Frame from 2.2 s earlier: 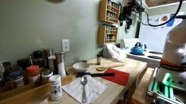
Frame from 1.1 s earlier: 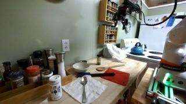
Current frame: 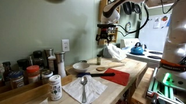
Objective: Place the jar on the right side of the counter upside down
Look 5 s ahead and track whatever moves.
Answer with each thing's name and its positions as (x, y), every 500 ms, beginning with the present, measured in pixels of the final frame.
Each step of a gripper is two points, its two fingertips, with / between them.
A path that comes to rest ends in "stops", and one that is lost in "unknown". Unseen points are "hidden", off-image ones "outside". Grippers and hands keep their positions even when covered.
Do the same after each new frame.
small glass spice jar with black lid: (99, 60) (99, 60) (99, 60) (99, 60) (99, 60) (99, 60) (100, 60) (101, 58) (103, 56) (104, 57) (104, 58)
gripper: (108, 46)/(99, 45) (107, 46)/(98, 45) (105, 52)/(97, 50) (105, 57)/(97, 55) (104, 59)/(96, 57) (103, 61)/(96, 59) (102, 62)/(98, 61) (102, 59)/(99, 58) (105, 58)/(101, 57) (106, 58)/(102, 57) (106, 60)/(103, 60)

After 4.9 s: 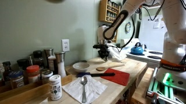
gripper: (106, 60)/(103, 59) (106, 60)/(102, 60) (106, 61)/(102, 60) (105, 60)/(99, 58) (107, 60)/(100, 59) (107, 61)/(101, 59) (107, 62)/(102, 60) (107, 62)/(102, 61) (107, 61)/(103, 60) (107, 56)/(103, 55) (109, 55)/(105, 55)

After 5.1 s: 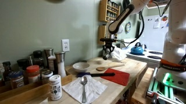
small glass spice jar with black lid: (106, 56) (107, 55) (107, 55) (107, 55) (106, 55) (104, 56) (103, 56) (101, 58) stops
gripper: (110, 55)/(106, 54) (111, 53)/(107, 53) (111, 53)/(107, 52) (111, 53)/(107, 52) (110, 54)/(106, 53) (107, 54)/(103, 54) (105, 54)/(101, 54) (104, 55)/(99, 55) (103, 55)/(99, 55) (104, 54)/(96, 54) (103, 50)/(95, 50)

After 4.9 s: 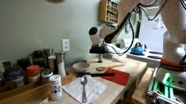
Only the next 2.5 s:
gripper: (103, 51)/(96, 51) (102, 47)/(95, 47) (103, 46)/(96, 47) (104, 50)/(99, 52) (106, 46)/(102, 48) (107, 42)/(103, 43)

